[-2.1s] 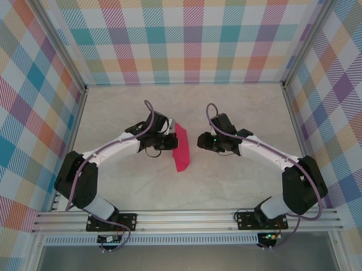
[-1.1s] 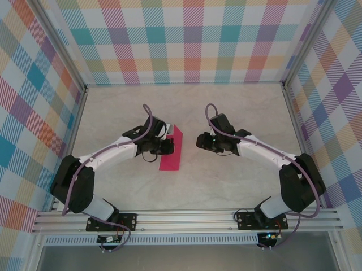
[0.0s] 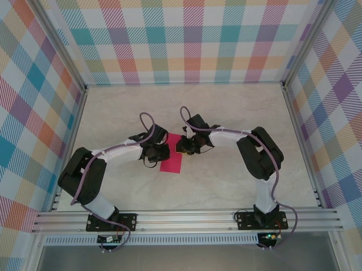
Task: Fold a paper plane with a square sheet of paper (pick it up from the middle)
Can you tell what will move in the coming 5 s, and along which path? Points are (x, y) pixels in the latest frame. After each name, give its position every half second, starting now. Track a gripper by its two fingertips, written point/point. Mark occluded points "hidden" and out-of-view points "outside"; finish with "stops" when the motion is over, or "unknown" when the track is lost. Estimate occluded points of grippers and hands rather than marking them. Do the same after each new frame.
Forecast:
robot's left gripper: (166, 156)/(167, 156) (167, 162)/(172, 161) (173, 157)/(179, 155) (173, 158)/(179, 156) (173, 158)/(179, 155) (172, 158)/(179, 155) (173, 157)/(177, 155) stops
robot's right gripper: (177, 151)/(179, 152) (177, 153)/(179, 154) (177, 153)/(179, 154) (177, 152)/(180, 153) (182, 148)/(188, 151) (182, 151)/(190, 154) (179, 152)/(185, 154) (179, 155)/(183, 156) (179, 155)/(179, 155) stops

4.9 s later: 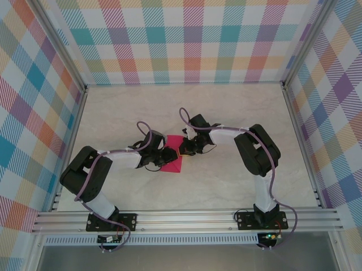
robot's left gripper: (174, 159)/(177, 157) (174, 160)/(176, 158) (174, 160)/(175, 159) (173, 160)/(174, 160) (173, 160)/(174, 160) (173, 160)/(173, 160) (173, 160)/(173, 160) (173, 160)/(173, 160) (172, 160)/(173, 159) (170, 157)/(171, 156) (160, 146)/(161, 145)
robot's right gripper: (179, 154)/(180, 155) (180, 155)/(180, 155) (179, 154)/(182, 154) (181, 155)/(182, 155) (177, 166)/(178, 166) (179, 169)/(179, 169) stops

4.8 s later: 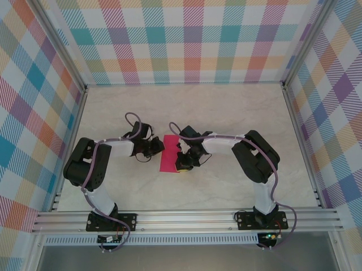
robot's left gripper: (162, 149)/(164, 148) (161, 143)/(162, 142) (166, 156)/(167, 155) (167, 156)/(168, 156) (168, 152)/(169, 151) (168, 156)/(168, 155) (167, 156)/(169, 155) (168, 155)/(170, 154) (168, 155)/(169, 154) (168, 155)/(169, 155) (167, 154)/(171, 152)
robot's right gripper: (179, 171)/(180, 171) (179, 170)/(180, 170) (172, 158)/(175, 158) (173, 161)/(175, 161) (173, 162)/(175, 162) (171, 162)/(173, 162) (173, 164)/(174, 164) (172, 164)/(173, 164) (173, 166)/(174, 166) (178, 171)/(179, 171) (181, 162)/(184, 162)

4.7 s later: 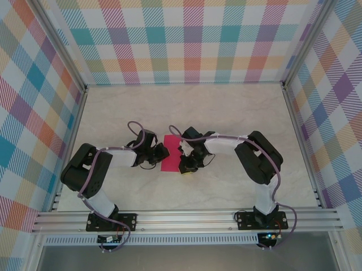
red paper sheet: (172, 154) (172, 153) (173, 152) (168, 148) (163, 144) (159, 139) (155, 142) (152, 145) (153, 147) (154, 148) (154, 150)
robot's left gripper: (168, 155)/(169, 154) (166, 150)/(171, 147) (165, 157)/(170, 153) (168, 157)/(172, 154) (169, 153)/(170, 152) (156, 140)/(157, 140) (149, 132)/(149, 132) (166, 144)/(166, 144) (173, 151)/(181, 153) (171, 151)/(181, 152) (166, 149)/(180, 149)
robot's right gripper: (181, 174)/(183, 174) (177, 155)/(181, 155) (177, 155)/(181, 155) (178, 153)/(181, 153) (182, 150)/(189, 151) (201, 135)/(220, 138) (224, 132)/(244, 137) (230, 137)/(249, 145) (229, 137)/(247, 146) (224, 137)/(242, 146) (220, 136)/(237, 143)

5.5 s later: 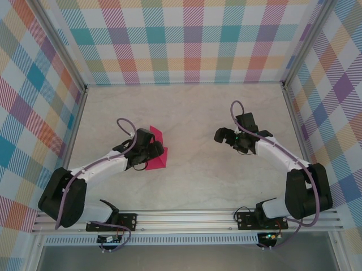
red paper sheet: (155, 150) (156, 150) (164, 151) (172, 152) (171, 152) (171, 152) (171, 152) (170, 143) (169, 136) (170, 139) (172, 142)
robot's left gripper: (148, 154)/(160, 149) (162, 145)/(171, 142) (173, 147)/(185, 144) (179, 148)/(192, 146) (165, 141)/(178, 137) (125, 150)/(138, 138) (122, 158)/(135, 144) (130, 155)/(143, 142) (147, 151)/(157, 141) (156, 141)/(157, 140) (162, 141)/(162, 141)
robot's right gripper: (218, 138)/(235, 145) (218, 138)/(235, 145) (219, 138)/(236, 145) (219, 137)/(235, 144) (197, 147)/(214, 147) (168, 154)/(180, 149) (176, 154)/(180, 152) (180, 145)/(180, 145) (176, 134)/(176, 134) (176, 135)/(176, 136) (184, 141)/(193, 146)

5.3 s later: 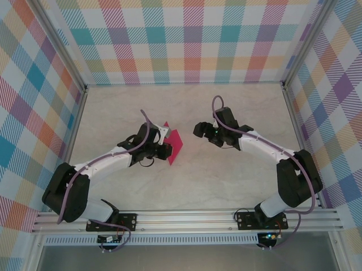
red paper sheet: (173, 144) (181, 148) (183, 146) (183, 145) (183, 146) (184, 145) (185, 144) (185, 145) (186, 146) (189, 146) (191, 147)
robot's left gripper: (172, 150)/(172, 150) (179, 157)/(179, 157) (182, 157)/(182, 157) (183, 155)/(183, 155) (183, 156)/(183, 157) (178, 152)/(184, 156) (172, 150)/(181, 158) (178, 154)/(184, 162) (184, 156)/(184, 156) (189, 157)/(189, 157) (195, 157)/(195, 157)
robot's right gripper: (195, 132)/(208, 138) (195, 144)/(202, 146) (194, 150)/(198, 151) (192, 144)/(199, 148) (187, 140)/(193, 145) (189, 144)/(189, 144) (193, 143)/(193, 143) (192, 143)/(192, 143) (192, 143)/(195, 148) (201, 137)/(210, 145) (203, 140)/(211, 146)

